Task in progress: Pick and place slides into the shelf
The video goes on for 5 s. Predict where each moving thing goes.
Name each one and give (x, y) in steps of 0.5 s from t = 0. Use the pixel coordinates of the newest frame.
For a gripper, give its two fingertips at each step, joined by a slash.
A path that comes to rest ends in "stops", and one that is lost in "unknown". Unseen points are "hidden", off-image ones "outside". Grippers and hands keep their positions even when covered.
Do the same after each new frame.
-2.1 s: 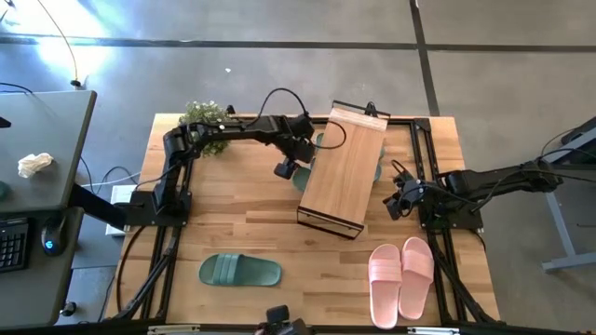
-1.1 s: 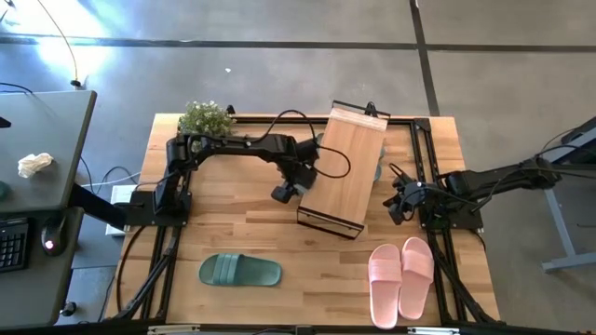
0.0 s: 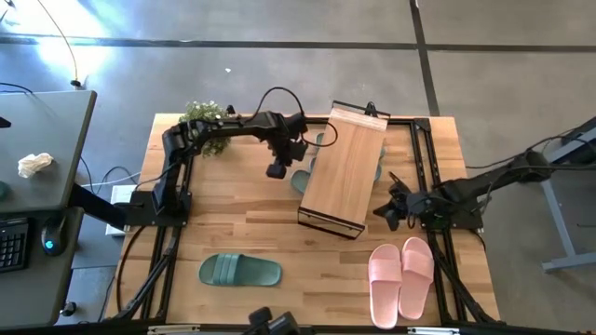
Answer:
robot's left gripper: (291, 165)/(290, 166) (287, 171)/(287, 172) (293, 177)/(292, 178) (298, 185)/(297, 186) (300, 184)/(300, 185) (301, 183)/(301, 184) (293, 175)/(292, 177) (288, 162)/(287, 163) (276, 172)/(276, 174) (251, 214)/(250, 216) (228, 243)/(228, 244)
robot's right gripper: (373, 212)/(373, 212) (368, 210)/(368, 210) (362, 215)/(362, 215) (361, 218)/(361, 218) (364, 207)/(364, 207) (365, 203)/(365, 203) (367, 202)/(367, 202) (376, 195)/(376, 195) (377, 199)/(377, 199) (380, 196)/(380, 196) (368, 198)/(368, 198)

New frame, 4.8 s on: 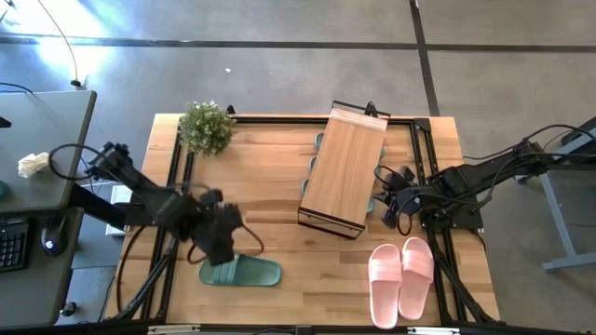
green slide: (239, 271) (239, 271) (239, 271) (238, 270) (232, 267) (228, 264) (226, 261) (225, 259) stops
robot's left gripper: (234, 226)/(234, 228) (238, 274)/(238, 276) (234, 274)/(236, 282) (235, 265)/(240, 276) (224, 259)/(227, 265) (223, 255)/(223, 255) (224, 253)/(225, 255) (223, 249)/(226, 257) (216, 263)/(219, 269) (218, 261)/(221, 266) (203, 277)/(208, 283)
robot's right gripper: (373, 197)/(373, 197) (362, 199)/(362, 199) (361, 204)/(361, 203) (361, 202)/(361, 201) (361, 202)/(361, 201) (361, 204)/(361, 202) (361, 205)/(361, 203) (362, 208)/(362, 207) (362, 208)/(362, 207) (361, 208)/(361, 207) (364, 212)/(364, 211)

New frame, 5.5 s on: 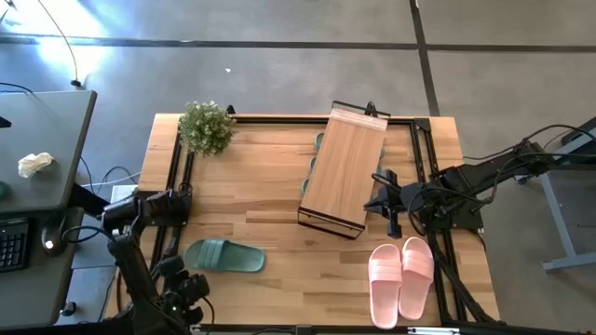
green slide: (223, 256) (223, 256) (223, 256) (223, 256) (223, 256) (229, 255) (236, 255) (241, 254) (244, 252) (248, 252) (250, 253)
robot's left gripper: (191, 275)/(193, 281) (198, 274)/(201, 280) (199, 258)/(202, 264) (197, 252)/(199, 257) (195, 252)/(197, 257) (207, 260)/(209, 263) (214, 259)/(216, 263) (217, 258)/(218, 261) (224, 250)/(225, 254) (230, 243)/(231, 248) (231, 240)/(232, 245)
robot's right gripper: (364, 209)/(364, 208) (364, 209)/(364, 207) (364, 208)/(364, 207) (365, 213)/(365, 211) (365, 213)/(365, 211) (365, 215)/(366, 213) (365, 215)/(366, 213) (365, 214)/(365, 213) (358, 204)/(358, 203) (314, 240)/(314, 239) (285, 254)/(285, 254)

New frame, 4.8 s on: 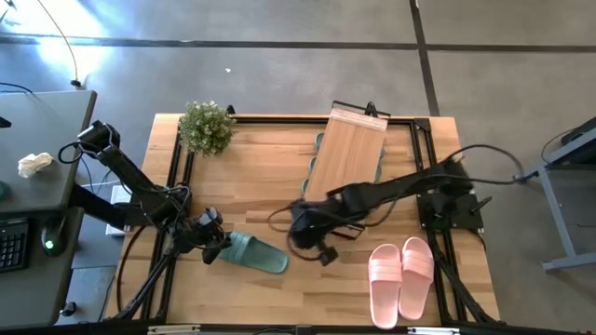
robot's left gripper: (231, 240)/(232, 245) (232, 240)/(233, 245) (240, 238)/(240, 244) (242, 227)/(242, 234) (244, 227)/(243, 235) (243, 243)/(242, 251) (246, 263)/(247, 271) (248, 257)/(249, 263) (240, 246)/(242, 253) stops
robot's right gripper: (297, 245)/(297, 245) (278, 267)/(278, 267) (286, 264)/(286, 264) (281, 285)/(281, 285) (269, 267)/(269, 267) (286, 232)/(286, 232) (305, 184)/(305, 184) (327, 161)/(327, 161) (330, 159)/(330, 159) (332, 154)/(332, 154) (332, 149)/(332, 149)

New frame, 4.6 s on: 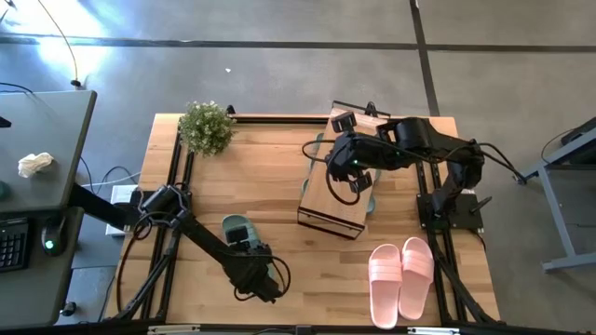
green slide: (250, 249) (248, 249) (247, 249) (246, 247) (246, 244) (245, 240) (246, 241) (248, 241) (250, 237) (243, 225) (243, 213)
robot's left gripper: (242, 249)/(243, 256) (244, 248)/(245, 255) (238, 250)/(239, 256) (238, 238)/(240, 251) (238, 232)/(241, 243) (241, 230)/(242, 240) (242, 229)/(242, 232) (249, 226)/(249, 226) (249, 227)/(249, 227) (245, 212)/(245, 212) (239, 198)/(239, 198)
robot's right gripper: (333, 152)/(333, 152) (332, 149)/(332, 149) (368, 132)/(368, 132) (371, 143)/(371, 143) (365, 146)/(365, 146) (365, 146)/(365, 146) (365, 146)/(365, 146) (365, 146)/(365, 146) (370, 148)/(370, 148) (369, 147)/(369, 147) (369, 140)/(369, 140)

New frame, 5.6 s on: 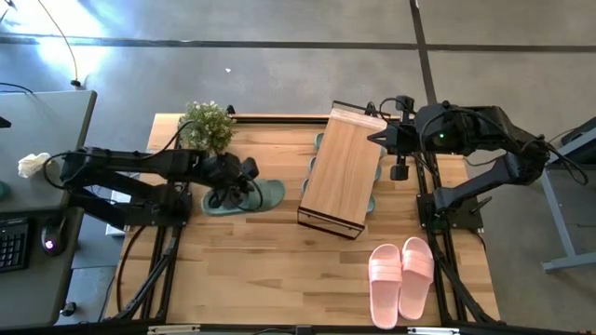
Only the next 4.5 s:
green slide: (243, 197) (253, 196) (263, 195) (266, 200) (274, 202) stops
robot's left gripper: (253, 190)/(253, 190) (261, 191)/(261, 191) (272, 192)/(272, 192) (275, 197)/(275, 197) (282, 200)/(282, 200) (284, 199)/(280, 199) (280, 189)/(272, 189) (261, 173)/(257, 176) (225, 188)/(225, 188) (230, 196)/(230, 196)
robot's right gripper: (368, 139)/(368, 139) (369, 137)/(369, 137) (371, 136)/(371, 136) (373, 133)/(373, 133) (369, 135)/(369, 135) (367, 138)/(367, 138) (368, 138)/(368, 138) (367, 141)/(367, 141) (380, 145)/(380, 145) (395, 149)/(395, 149)

